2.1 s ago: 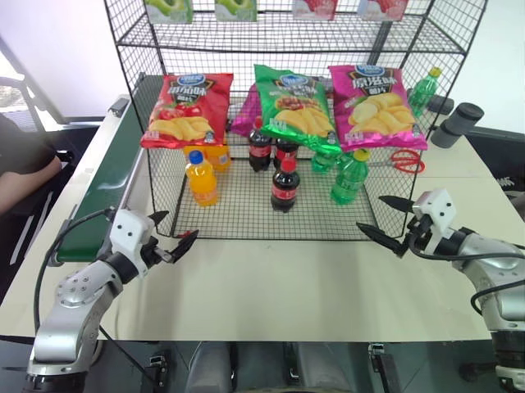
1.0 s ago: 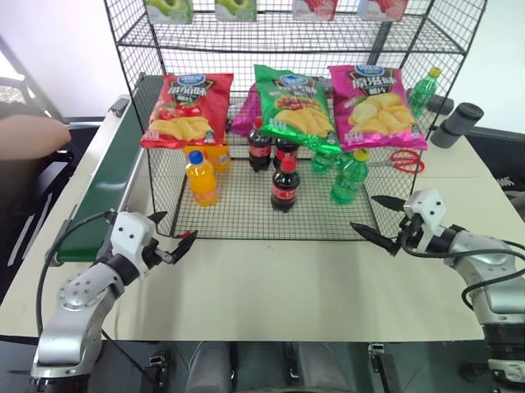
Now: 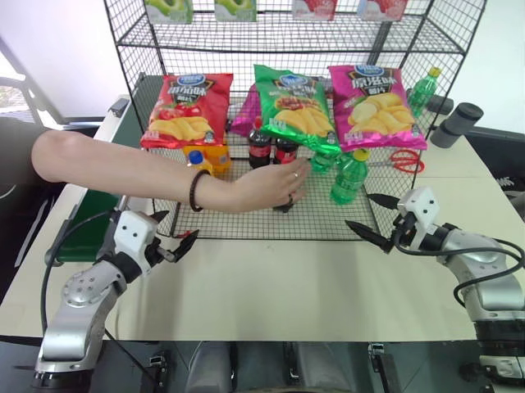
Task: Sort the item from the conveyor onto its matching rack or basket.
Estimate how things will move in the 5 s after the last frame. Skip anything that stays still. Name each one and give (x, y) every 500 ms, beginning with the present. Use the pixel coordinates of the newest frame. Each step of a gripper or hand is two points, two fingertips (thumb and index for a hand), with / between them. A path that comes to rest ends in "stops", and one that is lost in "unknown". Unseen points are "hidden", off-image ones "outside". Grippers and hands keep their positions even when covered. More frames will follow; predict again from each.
cola bottle with red cap: (285, 185) (249, 192) (149, 117) (100, 47) (138, 68) (133, 80) (127, 87) (120, 97) (114, 108) (106, 121) (99, 134)
left gripper: (170, 211)/(199, 230) (169, 213)/(199, 231) (153, 211)/(185, 226) (122, 209)/(159, 216) (92, 207)/(132, 207) (78, 207)/(120, 204) (77, 203)/(121, 199) (79, 201)/(122, 197) (74, 203)/(116, 199) (72, 204)/(114, 200) (69, 205)/(111, 200)
right gripper: (345, 220)/(366, 195) (342, 221)/(362, 195) (333, 222)/(354, 195) (304, 224)/(323, 194) (267, 226)/(284, 193) (261, 226)/(277, 192) (257, 226)/(273, 192) (252, 228)/(268, 194) (250, 230)/(266, 196) stops
human hand: (289, 164)/(308, 159) (236, 153)/(257, 149) (128, 75)/(150, 74) (77, 15)/(94, 12) (84, 43)/(97, 45) (34, 57)/(43, 69) outside outside outside outside outside

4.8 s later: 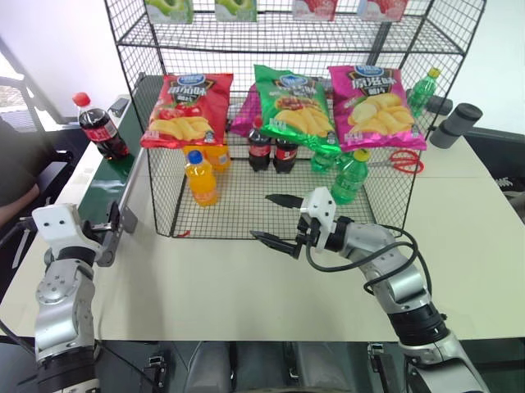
cola bottle with red cap: (102, 129) (94, 142) (85, 158) (72, 177) (62, 199) (62, 168) (174, 179) (235, 194) (250, 200) (258, 203) (272, 197)
left gripper: (72, 205)/(114, 201) (64, 205)/(107, 199) (55, 204)/(100, 197) (49, 200)/(93, 189) (44, 198)/(81, 187) (49, 161)/(86, 151) (170, 167)/(199, 178) (226, 184)/(258, 201) (229, 191)/(260, 211) (221, 193)/(246, 217) (205, 199)/(230, 223)
right gripper: (249, 232)/(265, 196) (250, 232)/(265, 196) (250, 233)/(264, 197) (248, 233)/(263, 198) (248, 235)/(263, 199) (250, 235)/(264, 199) (248, 236)/(260, 200) (240, 236)/(254, 201) (242, 234)/(258, 203) (248, 231)/(265, 206) (262, 219)/(280, 201)

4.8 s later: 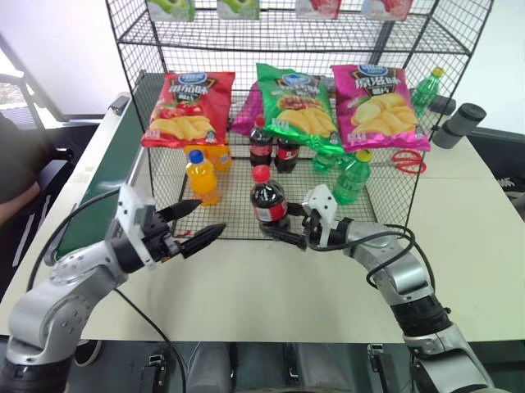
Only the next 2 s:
cola bottle with red cap: (269, 202) (275, 189) (281, 180) stops
left gripper: (202, 201)/(226, 223) (210, 197)/(236, 222) (216, 195)/(244, 221) (214, 198)/(242, 223) (211, 200)/(239, 225)
right gripper: (259, 227)/(276, 205) (265, 207)/(286, 194) (269, 192)/(293, 185) (267, 197)/(296, 183) (275, 210)/(296, 185)

